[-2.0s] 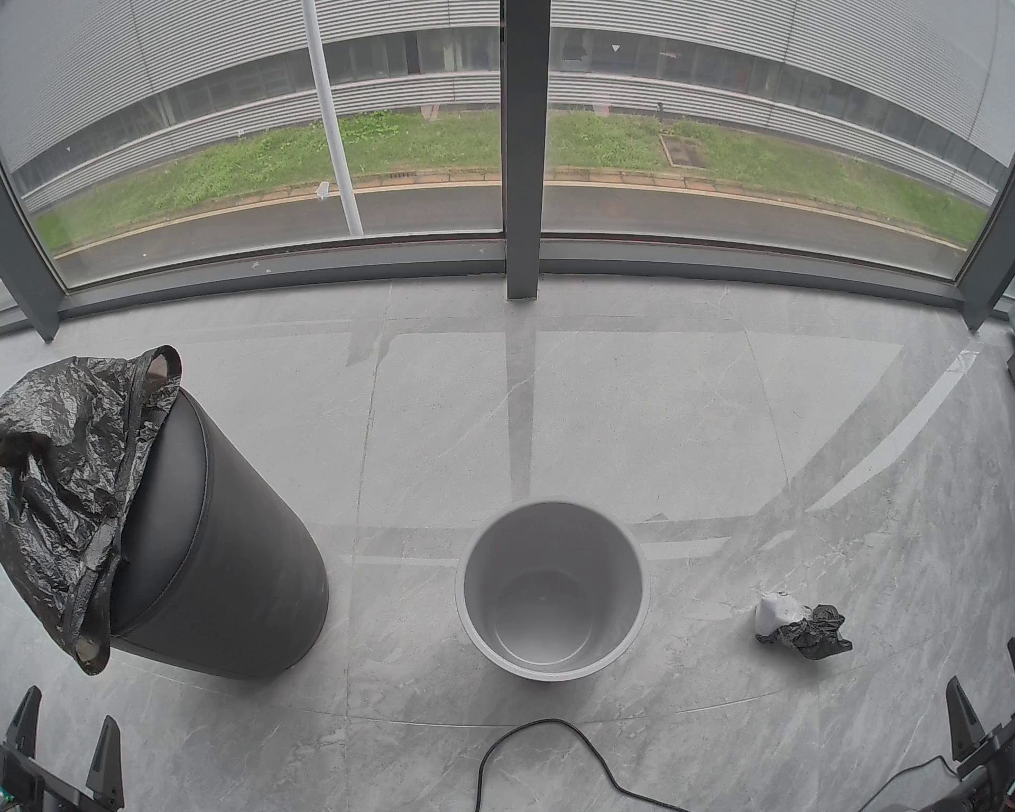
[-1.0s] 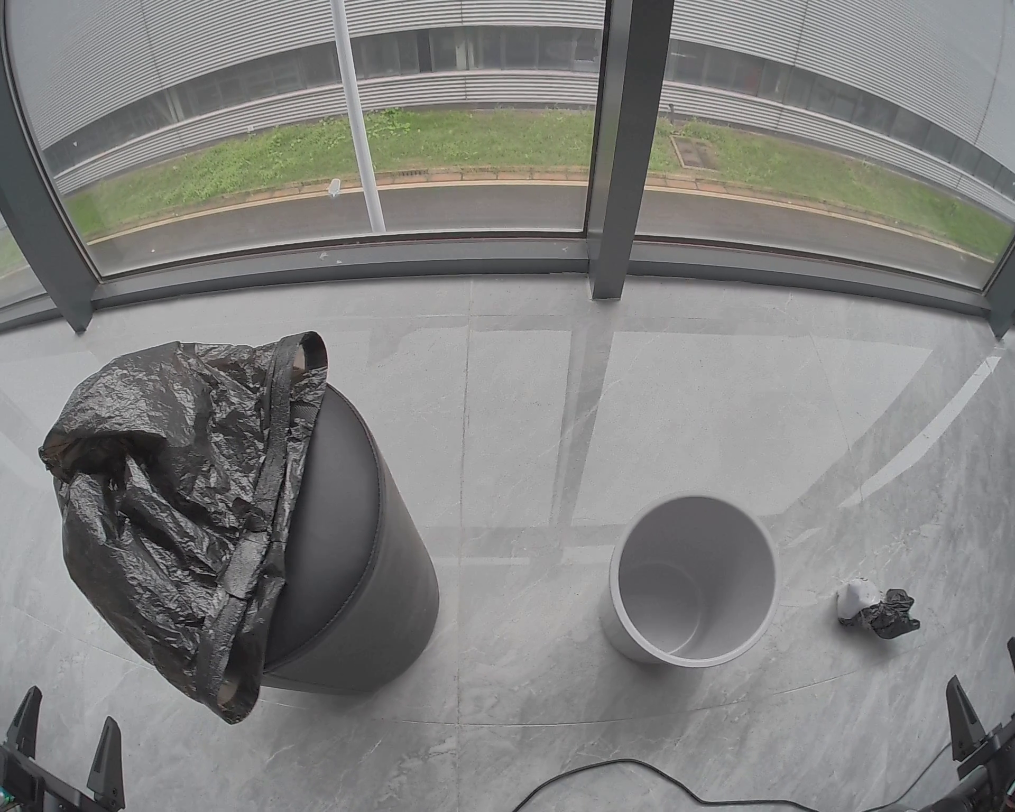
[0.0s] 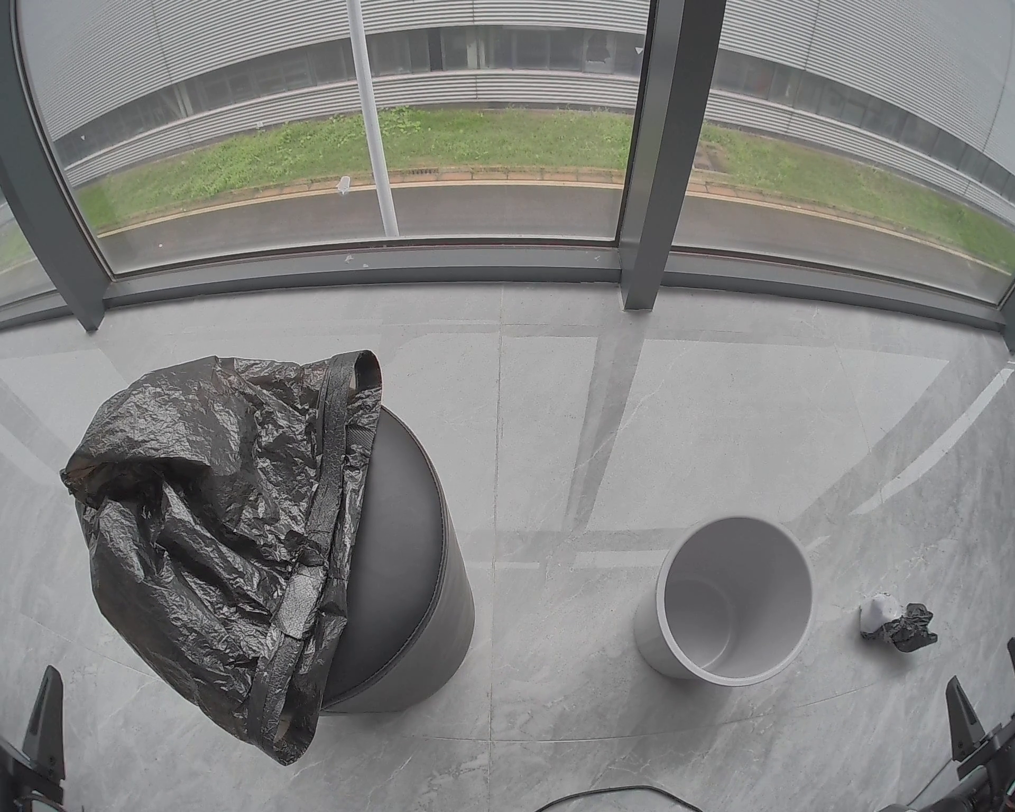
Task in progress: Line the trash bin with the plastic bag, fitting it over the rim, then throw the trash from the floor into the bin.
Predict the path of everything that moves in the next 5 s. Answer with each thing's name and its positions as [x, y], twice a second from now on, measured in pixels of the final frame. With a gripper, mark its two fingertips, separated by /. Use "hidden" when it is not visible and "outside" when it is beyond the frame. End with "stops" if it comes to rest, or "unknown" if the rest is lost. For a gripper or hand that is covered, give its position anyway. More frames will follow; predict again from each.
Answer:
black plastic bag: [222, 533] [222, 533] [222, 533] [222, 532] [222, 530] [222, 531] [223, 528] [225, 512] [221, 489] [217, 465] [223, 474]
robot's left gripper: outside/[53, 672] [118, 709]/[188, 780] [202, 714]/[269, 796] [223, 717]/[296, 771] [228, 703]/[307, 749] [238, 696]/[302, 730] [268, 708]/[272, 710] [220, 644]/[224, 647] [163, 611]/[167, 615] [106, 471]/[109, 474] [136, 487]/[140, 491]
robot's right gripper: [961, 676]/outside [961, 676]/outside [962, 676]/outside [962, 676]/outside [962, 675]/outside [962, 675]/outside [962, 675]/outside [961, 677]/outside [946, 687]/[1005, 643] [956, 669]/[1010, 625] [984, 465]/outside

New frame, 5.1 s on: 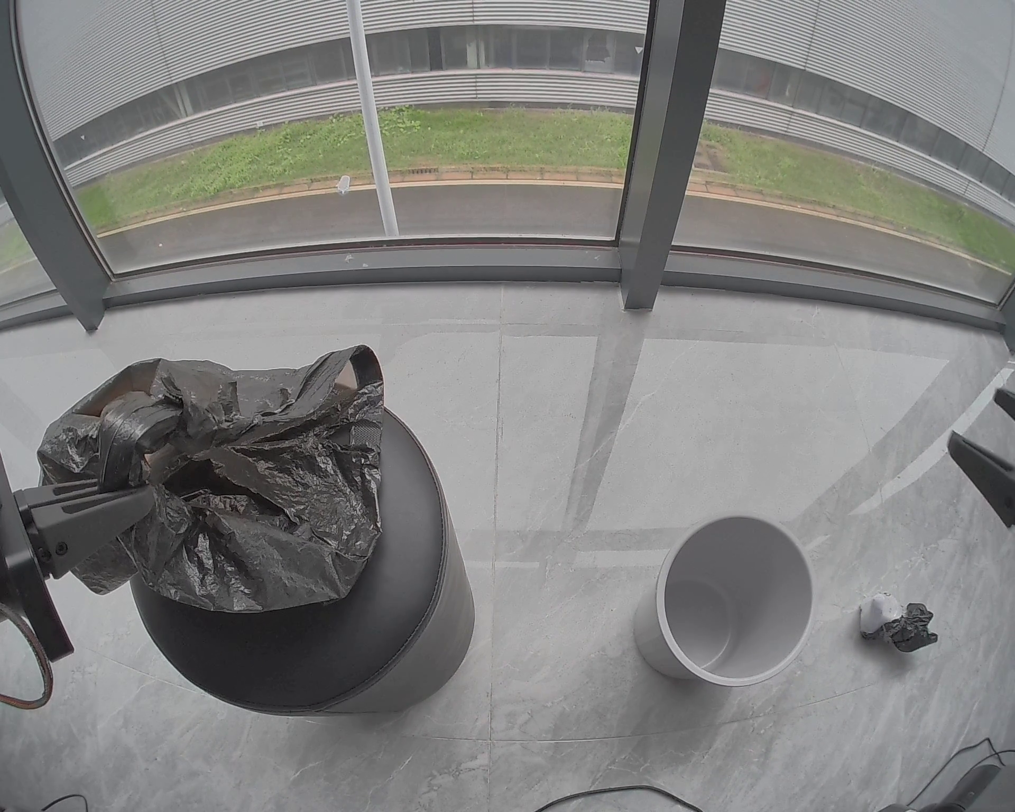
black plastic bag: [225, 477] [225, 473] [234, 463] [247, 495] [245, 500] [242, 497] [267, 483] [384, 439] [471, 454] [520, 469] [527, 508]
robot's left gripper: [141, 487]/[144, 491] [151, 463]/[154, 468] [186, 394]/[190, 398] [117, 558]/[121, 564] [112, 514]/[115, 521] [89, 513]/[92, 519] [99, 532]/[102, 538] [242, 344]/[246, 346] [353, 386]/[356, 387] [396, 422]/[399, 424] [396, 505]/[399, 507]
robot's right gripper: [955, 425]/[995, 385] [627, 284]/[702, 245] [394, 388]/[482, 330] [402, 409]/[487, 349] [404, 422]/[485, 359] [397, 413]/[461, 365] [448, 405]/[452, 402] [541, 381]/[545, 378] [632, 391]/[636, 389] [650, 411]/[653, 408] [661, 435]/[665, 432]

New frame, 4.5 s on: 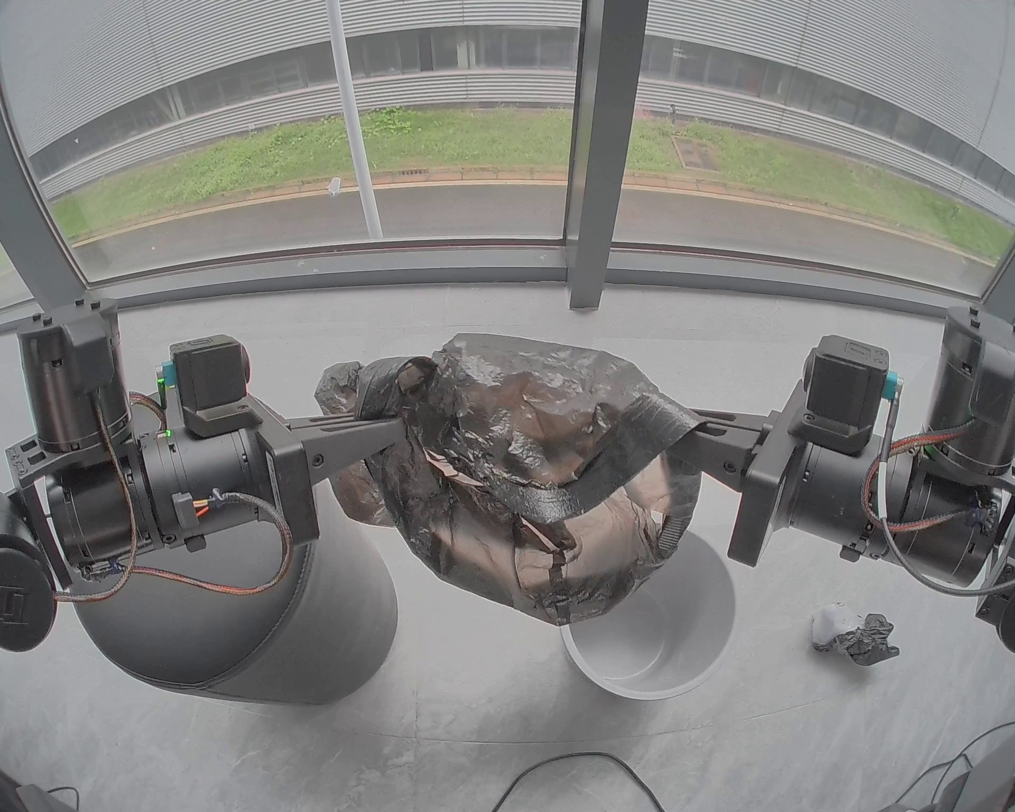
black plastic bag: [520, 469] [527, 508] [533, 546] [528, 573] [515, 588] [514, 577] [508, 588] [502, 610] [496, 597] [468, 620] [477, 604]
robot's left gripper: [396, 422]/[399, 424] [396, 505]/[399, 507] [416, 558]/[419, 561] [405, 603]/[409, 605] [392, 612]/[395, 614] [373, 572]/[376, 573] [404, 620]/[407, 620] [412, 591]/[415, 591] [407, 613]/[409, 613] [374, 620]/[377, 620] [375, 592]/[377, 592]
robot's right gripper: [650, 411]/[653, 408] [661, 435]/[665, 432] [657, 464]/[660, 461] [645, 482]/[648, 479] [638, 492]/[641, 489] [616, 483]/[619, 480] [570, 545]/[573, 542] [543, 597]/[546, 594] [533, 563]/[536, 561] [493, 612]/[496, 609] [594, 517]/[597, 515]

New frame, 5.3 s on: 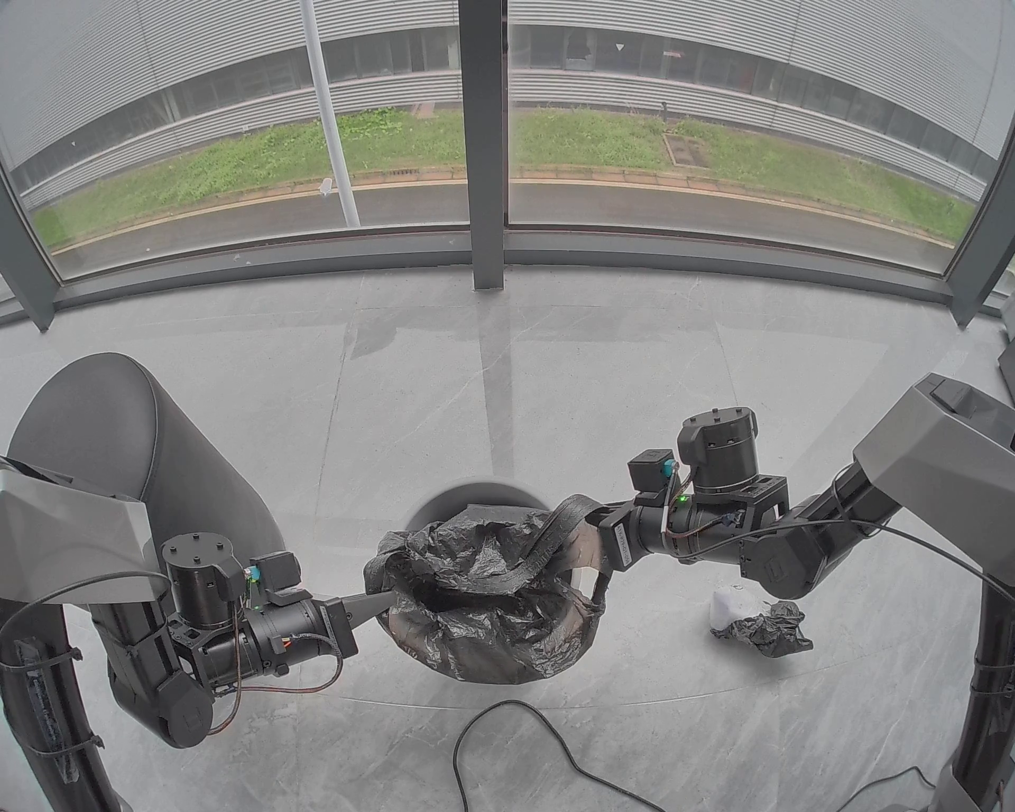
black plastic bag: [490, 592] [457, 601] [477, 593] [493, 587] [491, 585] [488, 583] [486, 581] [484, 579] stops
robot's left gripper: [391, 594]/[393, 595] [343, 592]/[345, 592] [399, 587]/[401, 588] [400, 580]/[402, 580] [406, 574]/[409, 575] [406, 568]/[409, 568] [403, 561]/[406, 562] [391, 562]/[394, 563] stops
robot's right gripper: [586, 509]/[589, 507] [562, 545]/[564, 543] [593, 528]/[595, 526] [588, 519]/[620, 496] [572, 548]/[618, 487] [538, 576]/[581, 508] [527, 555]/[572, 490] [528, 498]/[577, 436] [532, 505]/[580, 447] [527, 566]/[569, 501] [514, 559]/[551, 493]

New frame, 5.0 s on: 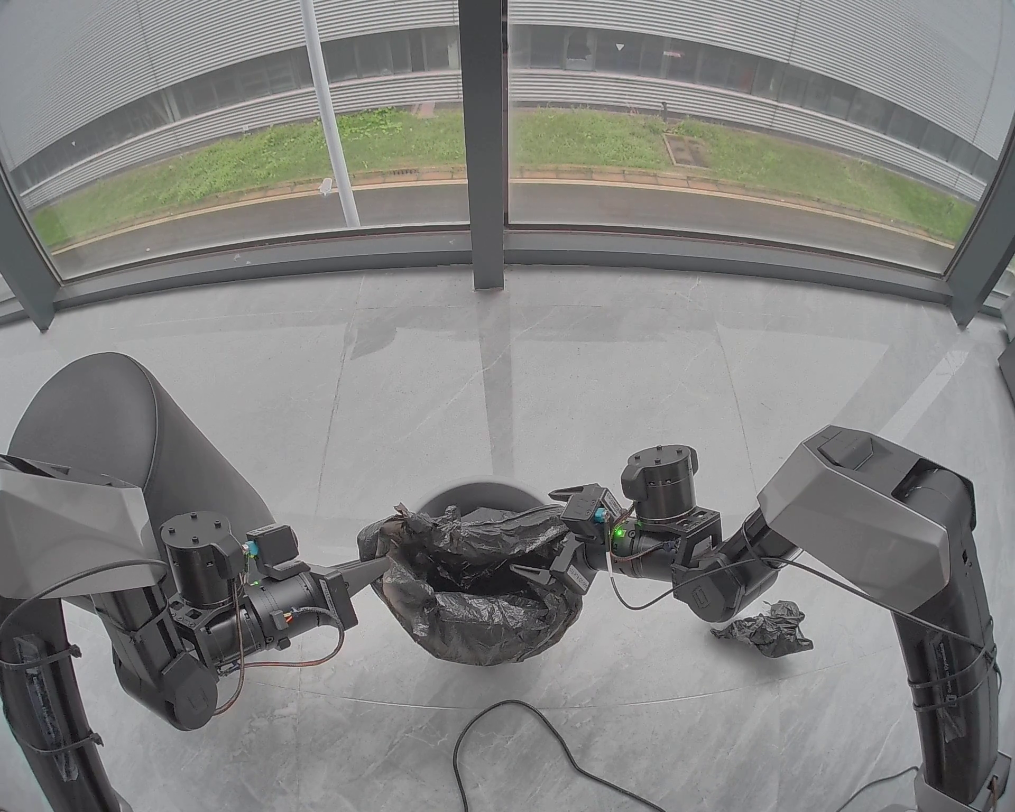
black plastic bag: [477, 579] [477, 579] [477, 567] [479, 563] [481, 561] [483, 560] stops
robot's left gripper: [386, 559]/[388, 560] [385, 559]/[387, 560] [377, 543]/[379, 543] [377, 534]/[379, 534] [377, 532]/[379, 532] [375, 538]/[377, 538] [386, 534]/[389, 534] [388, 506]/[391, 506] [397, 504]/[400, 505] [396, 506]/[399, 506] [388, 506]/[391, 507]
robot's right gripper: [514, 559]/[551, 493] [531, 515]/[533, 513] [526, 482]/[528, 480] [539, 463]/[541, 460] [535, 460]/[537, 457] [535, 460]/[537, 457] [548, 451]/[550, 448] [534, 471]/[580, 415] [544, 456]/[593, 402] [541, 461]/[589, 407] [535, 465]/[583, 407]

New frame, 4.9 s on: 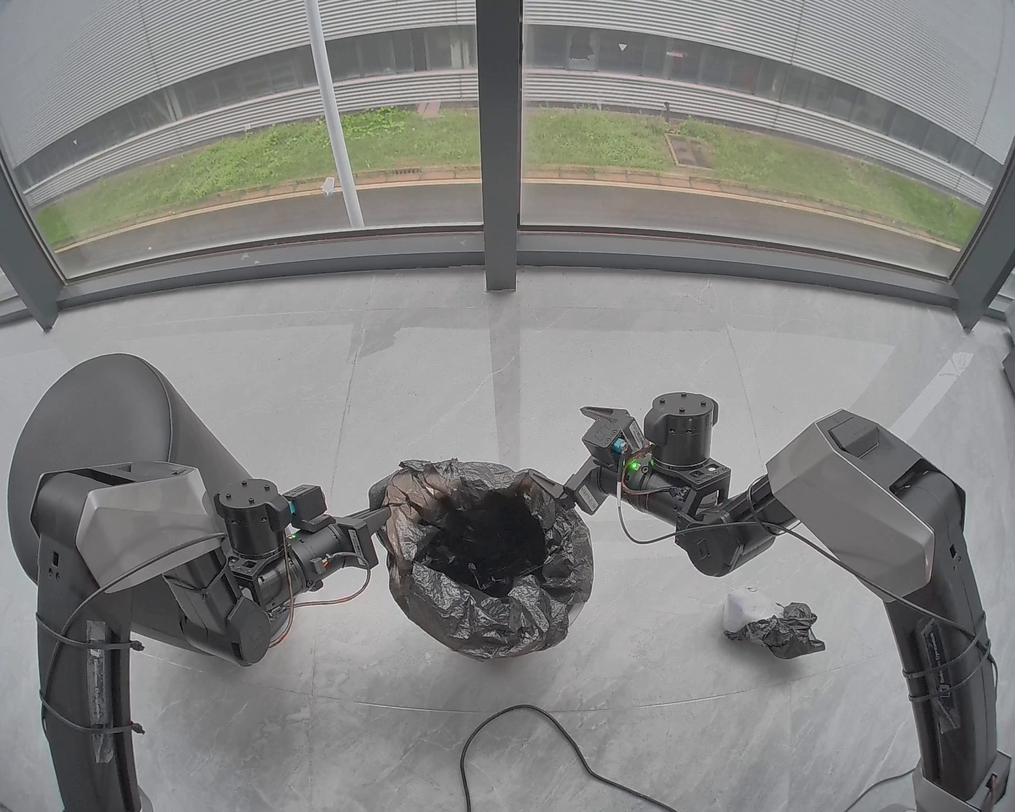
black plastic bag: [487, 555] [490, 563] [491, 566] [491, 567] [495, 570] [498, 571] [498, 571] [480, 550] [445, 528] [438, 522] [438, 522]
robot's left gripper: [387, 507]/[390, 507] [367, 509]/[413, 514] [352, 519]/[405, 523] [346, 540]/[399, 542] [356, 559]/[408, 562] [354, 570]/[407, 574] [342, 587]/[397, 592] [366, 535]/[417, 517] [360, 537]/[413, 520] [359, 533]/[411, 516] [364, 541]/[416, 524]
robot's right gripper: [535, 466]/[583, 408] [534, 465]/[583, 406] [540, 475]/[589, 416] [545, 485]/[594, 425] [546, 478]/[595, 418] [562, 471]/[614, 414] [666, 497]/[715, 448] [747, 513]/[796, 470] [749, 519]/[797, 474] [735, 520]/[772, 470] [737, 506]/[767, 458]

